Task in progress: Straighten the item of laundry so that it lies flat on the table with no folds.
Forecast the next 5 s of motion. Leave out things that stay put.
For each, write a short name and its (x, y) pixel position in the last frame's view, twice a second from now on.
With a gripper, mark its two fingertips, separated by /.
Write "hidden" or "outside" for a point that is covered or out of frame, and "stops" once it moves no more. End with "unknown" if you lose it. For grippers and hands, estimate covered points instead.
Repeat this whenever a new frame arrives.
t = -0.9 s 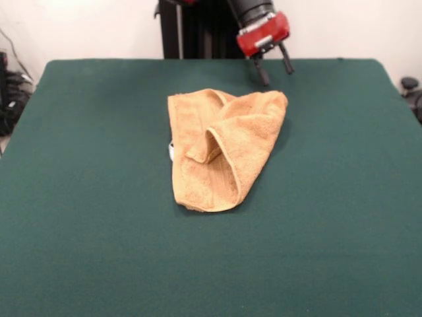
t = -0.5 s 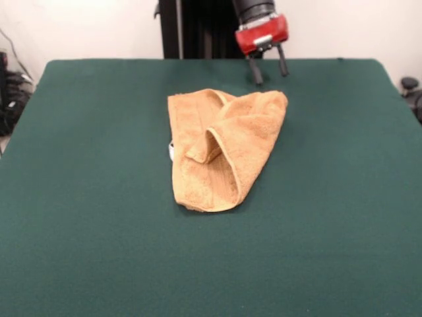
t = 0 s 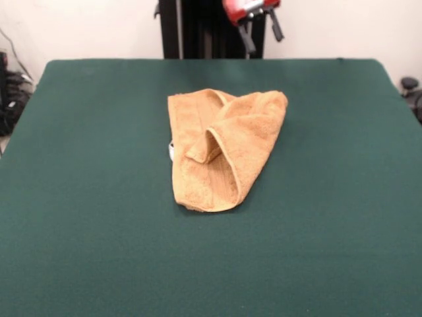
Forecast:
gripper: (280, 35)/(259, 44) (281, 33)/(260, 43) (301, 35)/(282, 47) (297, 42)/(279, 53) (292, 40)/(273, 49) (277, 38)/(260, 48) (238, 57)/(222, 66) (231, 68)/(214, 77) (257, 78)/(238, 86) (279, 77)/(260, 86) (281, 74)/(262, 83)

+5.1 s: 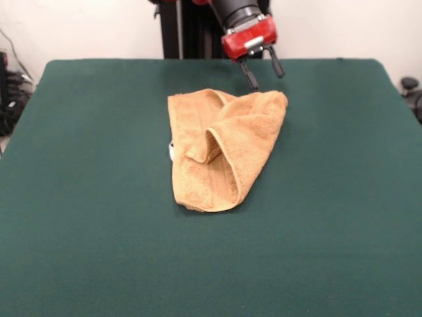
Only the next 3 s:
gripper: (281, 73)/(262, 82) (275, 67)/(254, 77) (256, 73)/(235, 82) (270, 69)/(249, 78) (278, 72)/(257, 81) (323, 51)/(310, 67) (365, 41)/(351, 60)

